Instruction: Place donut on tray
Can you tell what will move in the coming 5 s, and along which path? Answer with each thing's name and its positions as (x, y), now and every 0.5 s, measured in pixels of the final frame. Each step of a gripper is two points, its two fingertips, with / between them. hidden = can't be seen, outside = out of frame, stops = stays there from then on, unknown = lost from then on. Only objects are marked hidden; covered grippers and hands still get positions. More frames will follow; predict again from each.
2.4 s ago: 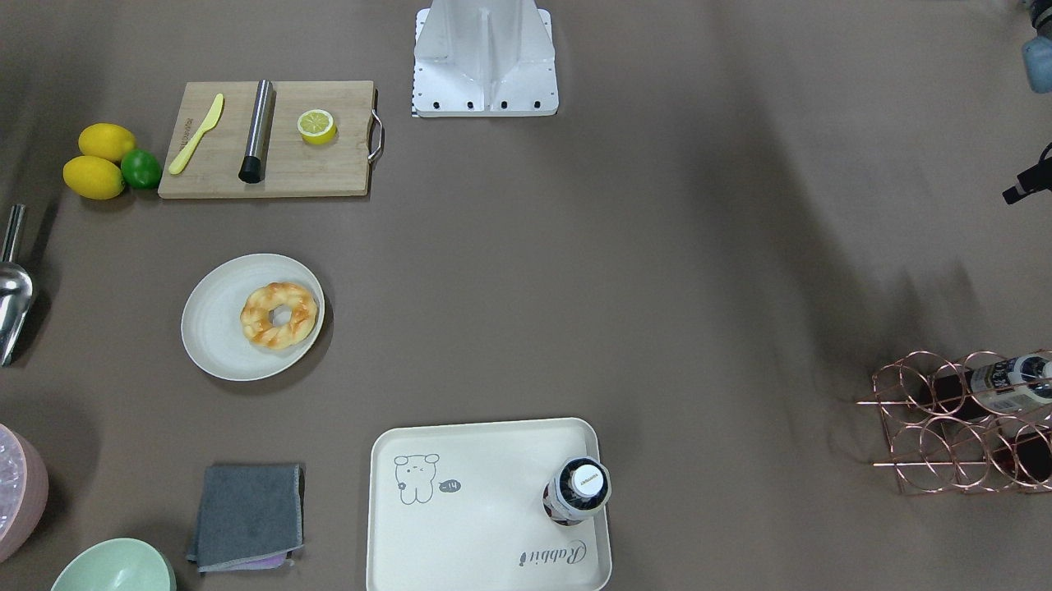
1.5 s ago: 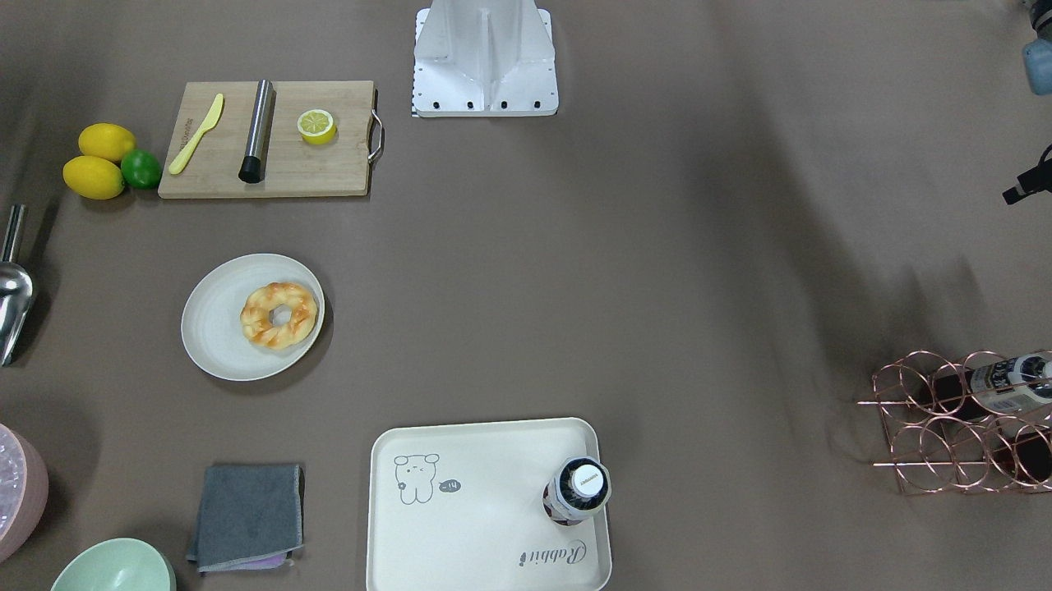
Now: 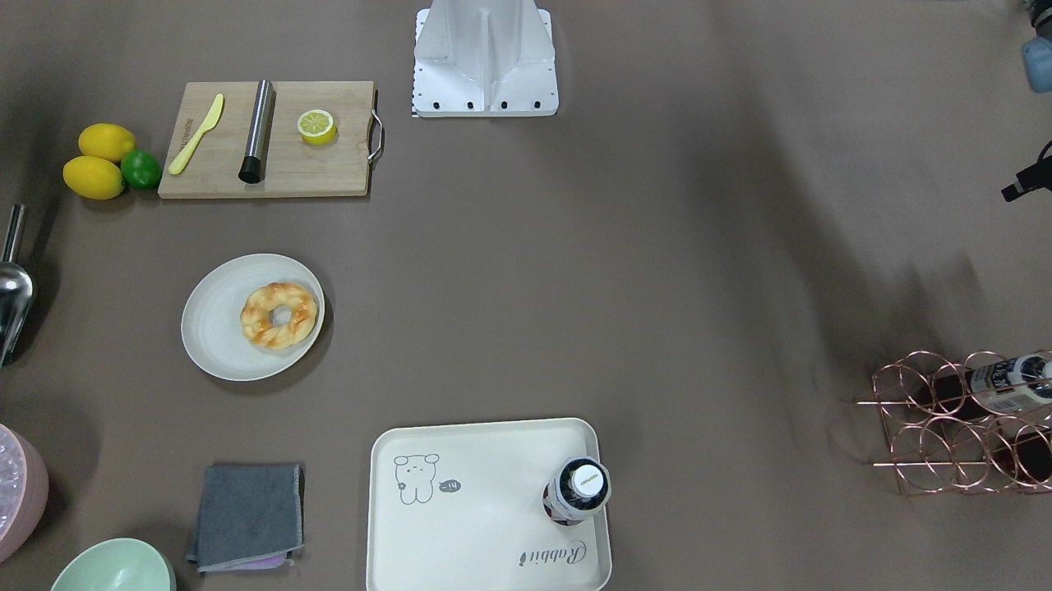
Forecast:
white round plate: (253, 317) (253, 317) (253, 317) (253, 317) (253, 317) (260, 317) (268, 317) (303, 343) (354, 384) (399, 421) (423, 446)
golden donut: (279, 315) (279, 315) (279, 315) (279, 315) (279, 315) (285, 319) (293, 325) (328, 354) (378, 397) (422, 436) (445, 461)
robot's right gripper: outside (140, 302)/(77, 301) (174, 313)/(118, 312) (198, 319)/(150, 317) (201, 318)/(161, 316) (206, 316)/(185, 314) (207, 309)/(206, 309) (225, 320)/(224, 320) (289, 353)/(287, 352) (343, 409)/(342, 408) (388, 447)/(386, 447)

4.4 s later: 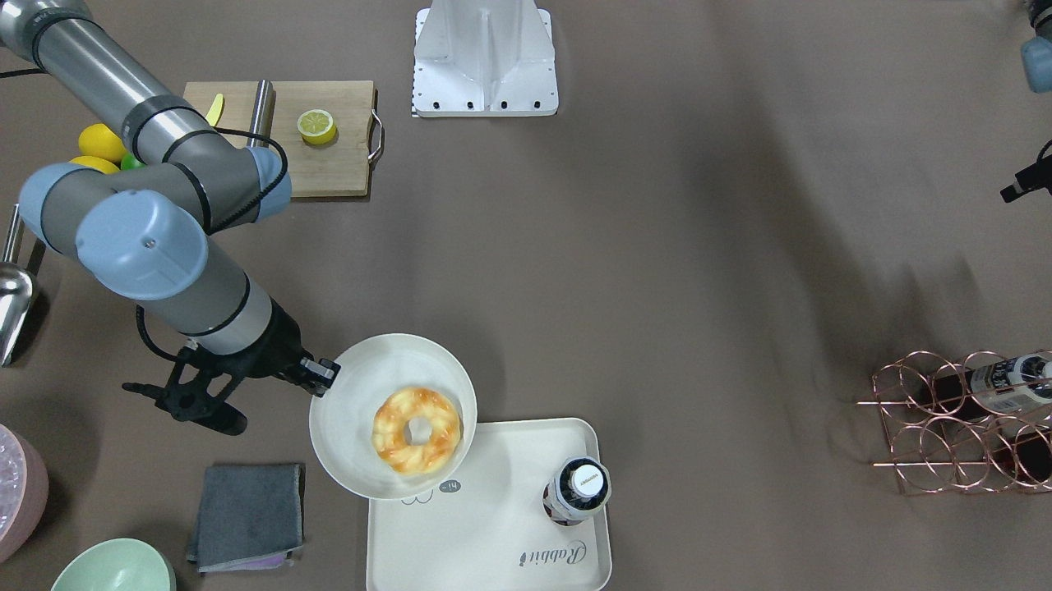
white round plate: (393, 415) (417, 440) (441, 465) (464, 488) stops
golden donut: (416, 430) (439, 455) (462, 480) (483, 502) stops
robot's right gripper: (329, 397)/(328, 396) (380, 441)/(379, 440) (401, 453)/(395, 450) (394, 432)/(353, 415) (312, 383)/(258, 364) (146, 302)/(91, 293) outside outside outside outside outside

